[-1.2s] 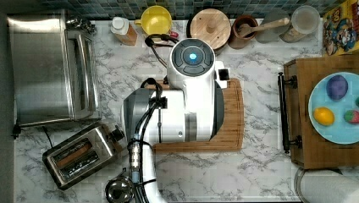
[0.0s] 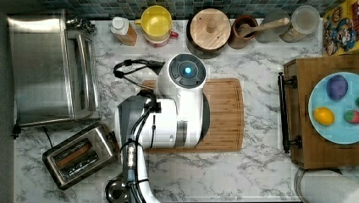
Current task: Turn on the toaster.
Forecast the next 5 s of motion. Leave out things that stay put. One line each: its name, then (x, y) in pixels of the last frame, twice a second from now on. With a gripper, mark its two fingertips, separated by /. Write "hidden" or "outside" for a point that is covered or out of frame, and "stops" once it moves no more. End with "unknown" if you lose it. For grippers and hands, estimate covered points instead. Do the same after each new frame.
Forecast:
gripper: (161, 106)/(156, 105) (140, 112)/(135, 113) (128, 120)/(123, 121) (117, 129)/(112, 131) (106, 135)/(101, 137) (107, 136)/(102, 138) (112, 132)/(107, 134) (116, 135)/(111, 137) (118, 135)/(114, 136) stops

